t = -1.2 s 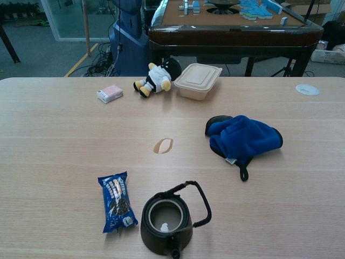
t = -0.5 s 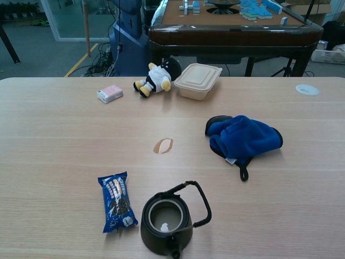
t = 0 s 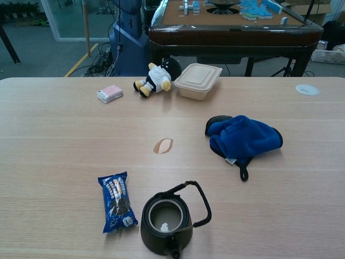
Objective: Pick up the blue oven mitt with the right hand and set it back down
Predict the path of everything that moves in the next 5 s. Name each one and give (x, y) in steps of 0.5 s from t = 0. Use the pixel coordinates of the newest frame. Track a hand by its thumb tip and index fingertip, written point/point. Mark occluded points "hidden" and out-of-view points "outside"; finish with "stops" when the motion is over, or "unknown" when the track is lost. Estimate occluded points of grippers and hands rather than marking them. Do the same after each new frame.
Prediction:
blue cloth mitt: (243, 139) (243, 139) (243, 139) (243, 139) (234, 130) (196, 110) (168, 118) (156, 147) (166, 145) (169, 141) (156, 151)
right robot hand: outside (310, 136)/(279, 87) (267, 141)/(244, 103) (250, 145)/(232, 115) (233, 126)/(224, 109) (194, 97)/(189, 84) (164, 106)/(159, 93) (150, 138)/(144, 126) (164, 136)/(157, 125) (165, 135)/(158, 125) (152, 145)/(144, 133)

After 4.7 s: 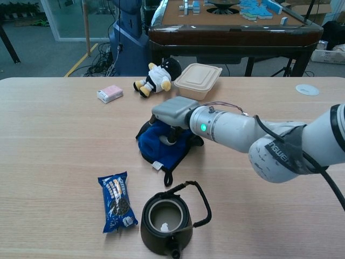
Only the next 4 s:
blue cloth mitt: (166, 142) (150, 156) (172, 143) (165, 147) (182, 133) (201, 116) (224, 125) (229, 129) (229, 129)
right robot hand: (160, 138)/(154, 127) (146, 149)/(138, 138) (170, 135)/(162, 124) (160, 141)/(153, 131) (178, 125)/(171, 115) (197, 105)/(191, 94) (231, 114)/(211, 81) (277, 100)/(256, 54) outside

